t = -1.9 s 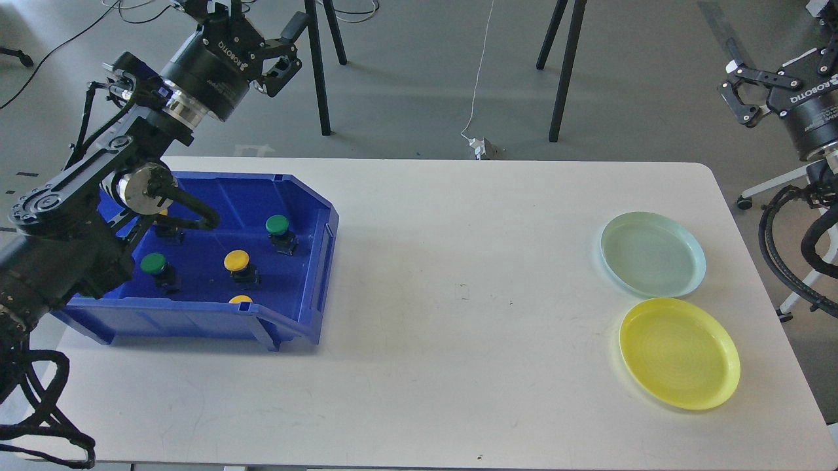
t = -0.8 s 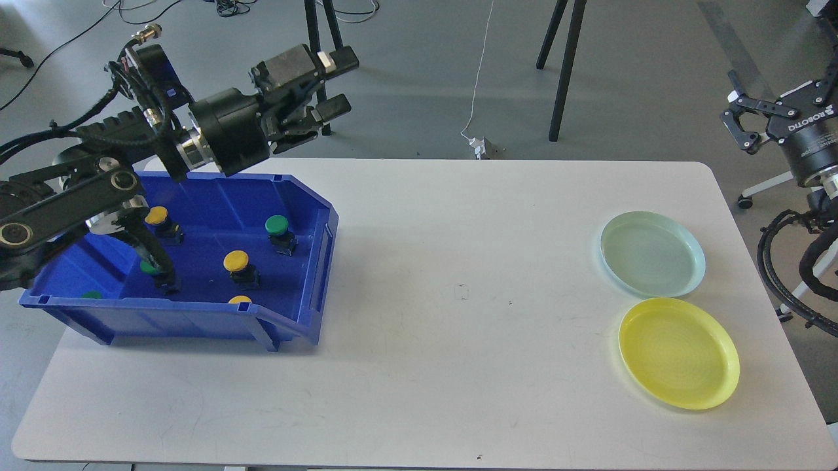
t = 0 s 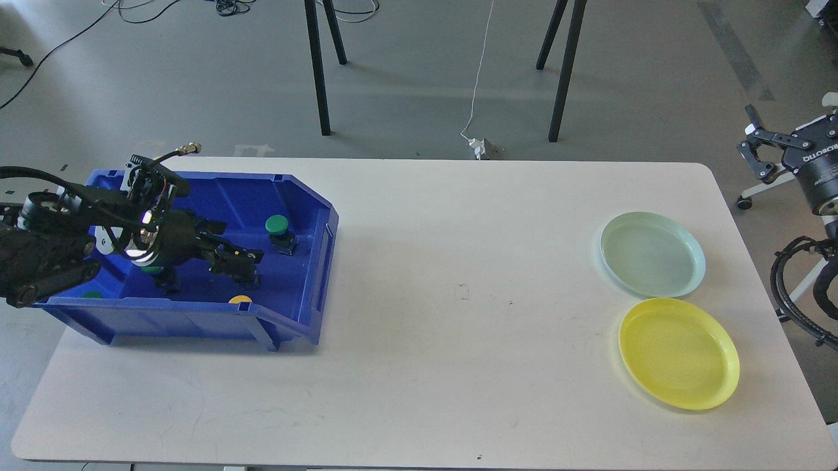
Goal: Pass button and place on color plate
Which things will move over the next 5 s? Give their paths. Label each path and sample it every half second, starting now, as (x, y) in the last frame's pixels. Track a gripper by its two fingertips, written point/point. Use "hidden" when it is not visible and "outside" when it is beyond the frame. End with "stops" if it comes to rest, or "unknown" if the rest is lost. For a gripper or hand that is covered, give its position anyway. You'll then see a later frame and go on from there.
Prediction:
yellow push button: (241, 268) (241, 268) (241, 268) (230, 252) (353, 205) (483, 160) (491, 161) (494, 163) (494, 165) (494, 166) (580, 193)
robot's left gripper: (252, 256)/(216, 231) (252, 269)/(217, 247) (247, 267)/(233, 257) (231, 251)/(230, 251) (278, 182)/(277, 182) (468, 161)/(468, 162) (474, 157)/(473, 158) (475, 160)/(474, 161) (475, 160)/(474, 161) (478, 158)/(470, 165) (477, 143)/(458, 166)
robot's right gripper: (834, 60)/(754, 102) (833, 70)/(755, 111) (832, 82)/(755, 122) (830, 88)/(754, 128) outside/(759, 134) (637, 157)/(591, 211) (563, 169)/(514, 222) (568, 133)/(513, 187) (500, 160)/(497, 164) (501, 163)/(501, 163) (535, 170)/(535, 170)

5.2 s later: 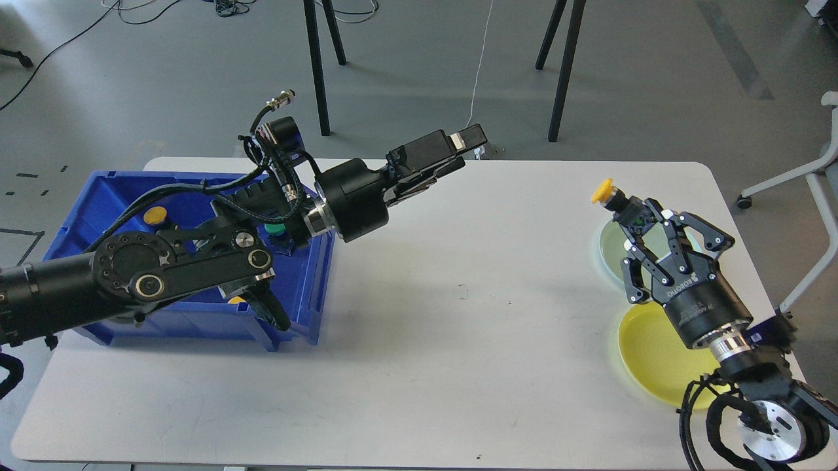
yellow push button: (622, 207) (726, 348) (707, 341) stops
green push button: hidden (158, 272) (158, 272) (158, 273) (156, 279) (155, 281) (155, 281) (154, 281) (151, 280) (188, 256) (315, 186)
robot's left gripper: (476, 143)/(457, 166) (346, 103)/(326, 122) (188, 230)/(148, 221) (164, 258)/(122, 246) (160, 265)/(123, 254) (158, 267)/(133, 260) (165, 272)/(138, 263) (152, 272)/(123, 261) (151, 275)/(133, 269) (141, 260)/(140, 260) (204, 171)/(203, 170)
robot's right gripper: (627, 202)/(627, 202) (750, 342)/(739, 358) (781, 274)/(735, 317) (823, 129)/(748, 173) (826, 128)/(749, 172) (827, 131)/(750, 174) (828, 141)/(751, 183) (828, 149)/(751, 191) (831, 150)/(754, 191) (830, 152)/(754, 194) (818, 157)/(744, 199)

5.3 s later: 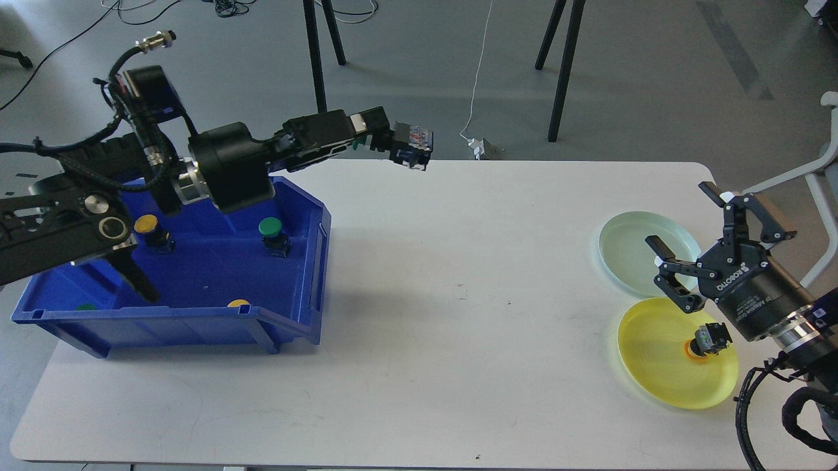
green push button: (397, 141) (469, 164) (479, 171) (479, 171) (479, 183) (505, 176) (601, 184) (671, 215) (670, 219) (669, 222) (668, 228)
robot's left gripper: (372, 130)/(371, 130) (460, 163)/(459, 164) (460, 164)/(459, 165) (460, 164)/(459, 165) (464, 162)/(460, 167) (468, 157)/(449, 180) stops
robot's right gripper: (706, 182)/(656, 231) (605, 149)/(555, 206) (562, 139)/(518, 199) (487, 161)/(481, 173) (483, 180)/(482, 180) (493, 181)/(493, 182) (645, 169)/(645, 169) (682, 204)/(687, 221) (678, 204)/(688, 236) (677, 201)/(690, 241) (678, 210)/(688, 241)

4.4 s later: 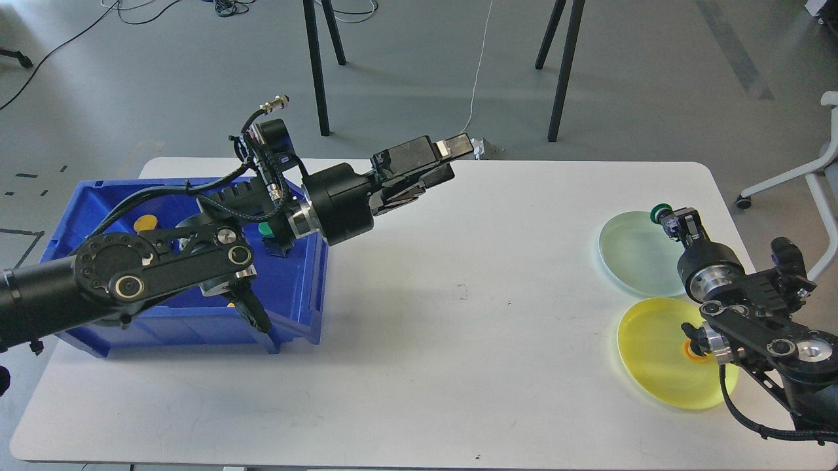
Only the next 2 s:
green push button: (669, 221) (670, 226) (649, 240) (627, 253) (619, 258)
robot's right gripper: (677, 202)/(690, 241) (678, 207)/(690, 246) (669, 224)/(676, 247) (670, 205)/(680, 248) unknown

